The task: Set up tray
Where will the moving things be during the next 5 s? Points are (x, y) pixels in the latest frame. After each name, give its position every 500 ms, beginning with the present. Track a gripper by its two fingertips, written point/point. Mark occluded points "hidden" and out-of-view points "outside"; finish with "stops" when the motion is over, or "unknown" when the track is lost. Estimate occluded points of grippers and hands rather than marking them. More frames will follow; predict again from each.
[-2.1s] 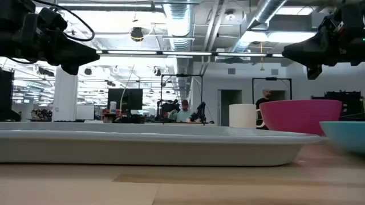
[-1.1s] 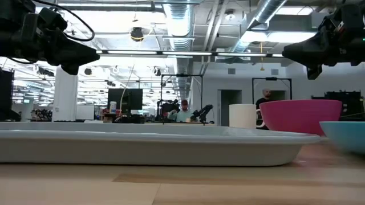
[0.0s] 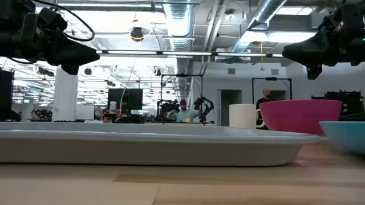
white mug: (244, 119) (244, 119) (244, 119) (244, 119) (244, 119) (244, 119) (244, 119) (244, 119) (242, 118) (235, 104) (222, 100)
robot's right gripper: (284, 51)/(283, 55) (284, 51)/(283, 55) (283, 36)/(282, 42) (250, 36)/(252, 40) (235, 73)/(238, 73) (233, 98)/(239, 96) (226, 100)/(233, 99) (230, 109)/(236, 108) (231, 109)/(232, 109) (233, 103)/(234, 103) (211, 55)/(211, 55)

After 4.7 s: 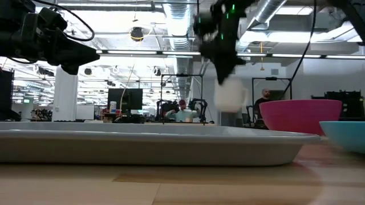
white mug: (230, 95) (217, 103) (205, 111) (202, 113) stops
robot's left gripper: (99, 58)/(96, 54) (99, 58)/(96, 54) (99, 59)/(96, 55) (99, 60)/(96, 56) (99, 60)/(96, 56) (99, 60)/(96, 56) (99, 59)/(96, 56) (98, 60)/(96, 51) (95, 74)/(93, 66) (100, 79)/(99, 71) (100, 78)/(99, 71)
robot's right gripper: (221, 83)/(221, 83) (204, 53)/(204, 53) (198, 91)/(198, 91) (193, 99)/(194, 99) (192, 99)/(196, 100) (177, 63)/(184, 68) (180, 1)/(183, 11) outside/(205, 6) (256, 33)/(261, 44) (354, 64)/(358, 66) outside

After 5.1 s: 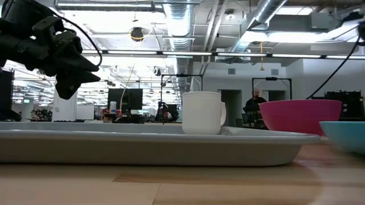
robot's left gripper: (100, 78)/(99, 71) (100, 78)/(99, 71) (100, 78)/(99, 70) (100, 78)/(99, 70) (106, 58)/(104, 49) (107, 61)/(107, 52) (107, 66)/(107, 57) (107, 67)/(107, 58) stops

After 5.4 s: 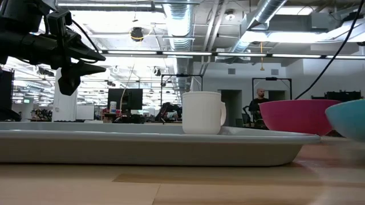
blue plate: (360, 120) (352, 95) (344, 71) (281, 39) (197, 80) (173, 102) (165, 116) (158, 126) stops
pink bowl: (301, 119) (301, 119) (301, 119) (301, 119) (301, 119) (301, 119) (301, 119) (301, 119) (301, 119) (301, 119) (293, 105)
robot's left gripper: (106, 69)/(106, 61) (106, 69)/(106, 61) (105, 72)/(105, 64) (105, 72)/(105, 64) (105, 72)/(105, 64) (103, 77)/(103, 68) stops
robot's right gripper: outside outside outside (360, 82)/(360, 82) (269, 99)/(269, 99) (244, 116)/(246, 117) (240, 113)/(247, 117) (279, 74)/(285, 76) (283, 86)/(287, 87) (279, 111)/(282, 110) (278, 108)/(278, 108)

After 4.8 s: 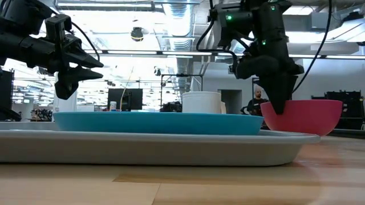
pink bowl: (302, 119) (279, 85) (225, 30) (199, 46) (173, 68) (169, 71) (173, 79) (175, 77) (170, 83) (165, 89) (161, 93)
robot's right gripper: (280, 113)/(282, 112) (262, 74)/(263, 74) (230, 8)/(230, 8) (220, 28)/(220, 28) (194, 46)/(194, 46) (187, 48)/(187, 48) (187, 58)/(187, 58) (189, 54)/(189, 55) (186, 46)/(184, 51) (183, 49)/(182, 53) (169, 11)/(170, 15)

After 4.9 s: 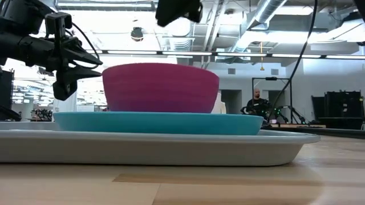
robot's left gripper: (102, 74)/(103, 65) (102, 73)/(102, 63) (107, 60)/(107, 50) (111, 32)/(109, 22) (111, 33)/(110, 24) (111, 36)/(110, 27) (111, 43)/(111, 34) (111, 45)/(111, 36) (111, 45)/(111, 36) (111, 47)/(111, 38) (111, 49)/(112, 40)
robot's right gripper: (166, 20)/(167, 24) outside outside outside outside outside outside outside (284, 22)/(284, 22) (276, 55)/(276, 55) (276, 68)/(276, 68)

